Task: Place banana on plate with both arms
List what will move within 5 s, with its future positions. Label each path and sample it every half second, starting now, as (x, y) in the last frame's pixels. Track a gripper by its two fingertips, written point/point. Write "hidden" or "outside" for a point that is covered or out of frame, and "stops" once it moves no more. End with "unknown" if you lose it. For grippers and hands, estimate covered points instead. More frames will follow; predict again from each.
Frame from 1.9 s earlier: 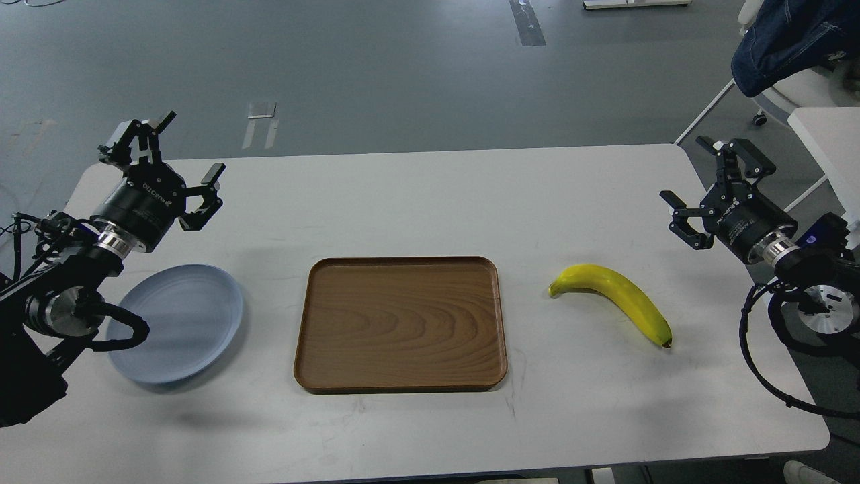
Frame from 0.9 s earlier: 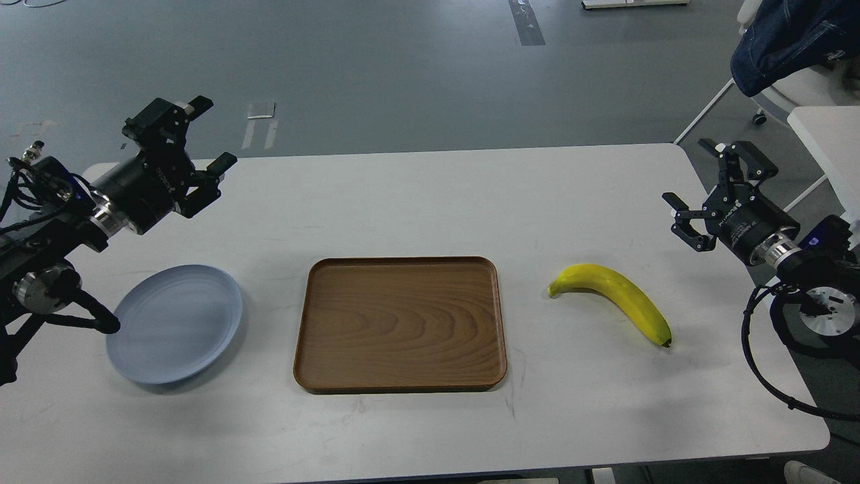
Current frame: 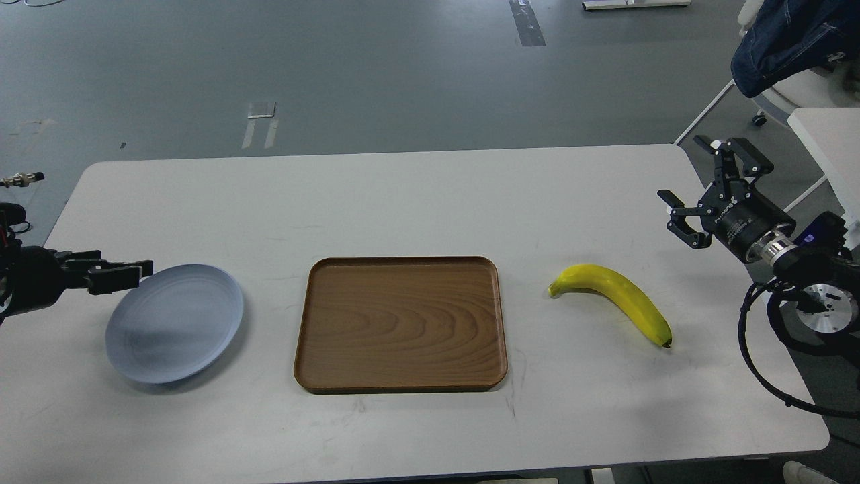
light blue plate: (175, 324) (175, 324) (175, 324) (175, 324) (179, 323) (207, 272) (322, 242) (404, 287) (420, 303) (417, 308) (419, 315)
robot's left gripper: (151, 266)/(103, 258) (136, 288)/(89, 293) (144, 304)/(98, 307) (139, 313)/(107, 316) (127, 318)/(127, 318) (139, 279)/(139, 279) (266, 203)/(266, 203) (382, 245)/(382, 245) (386, 260)/(386, 260) (384, 270)/(380, 268) (396, 266)/(361, 252)
robot's right gripper: (703, 137)/(667, 186) (705, 137)/(669, 186) (706, 138)/(670, 187) (705, 138)/(669, 188) (705, 139)/(669, 188) (705, 136)/(669, 186) (709, 135)/(672, 185) (736, 129)/(697, 180) stops

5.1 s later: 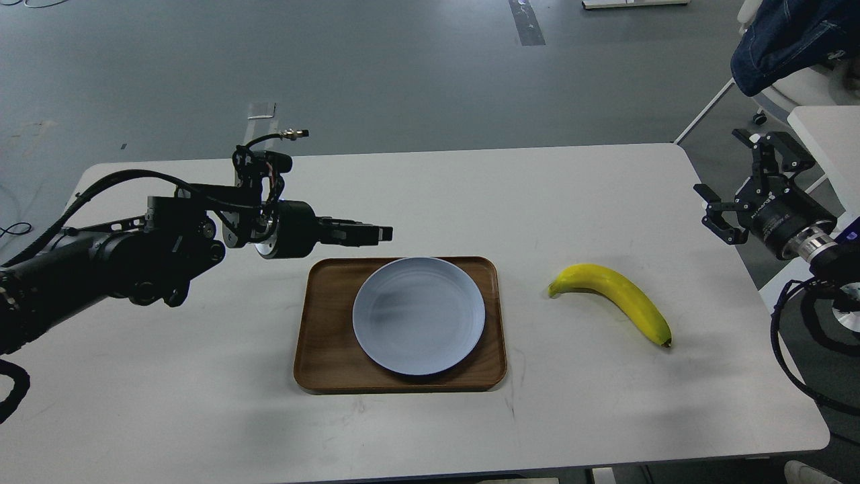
yellow banana: (617, 297) (617, 297) (617, 297) (617, 297) (617, 297) (617, 297) (617, 297) (597, 257) (482, 247) (433, 273) (429, 285)
robot's left gripper: (396, 243)/(360, 235) (265, 84)/(281, 137) (137, 106)/(182, 153) (137, 96)/(183, 145) (136, 95)/(183, 144) (135, 95)/(182, 144) (133, 95)/(180, 143) (130, 92)/(178, 140) (129, 88)/(177, 137) (124, 84)/(173, 133) (124, 83)/(173, 132)
robot's right gripper: (742, 130)/(703, 181) (738, 133)/(700, 183) (707, 145)/(693, 196) (627, 187)/(662, 196) (607, 279)/(644, 256) (608, 296)/(643, 270) (622, 297)/(627, 293) (615, 270)/(617, 269) (491, 232)/(494, 230) (430, 280)/(433, 276) (431, 288)/(444, 278)

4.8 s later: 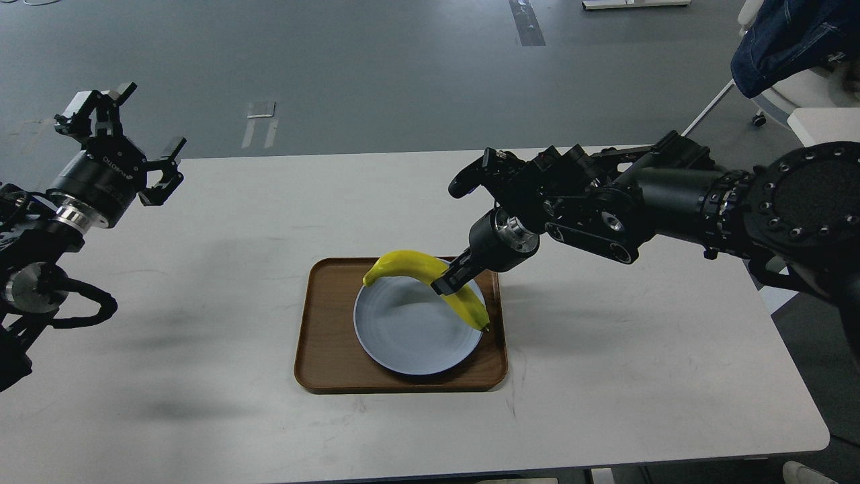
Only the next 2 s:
robot's left gripper: (124, 83)/(174, 132) (123, 82)/(173, 131) (120, 80)/(170, 129) (126, 82)/(175, 131) (152, 94)/(198, 142)
robot's right gripper: (437, 287)/(448, 278) (423, 291)/(443, 278) (415, 284)/(452, 263) (461, 114)/(490, 145) (623, 109)/(598, 162)

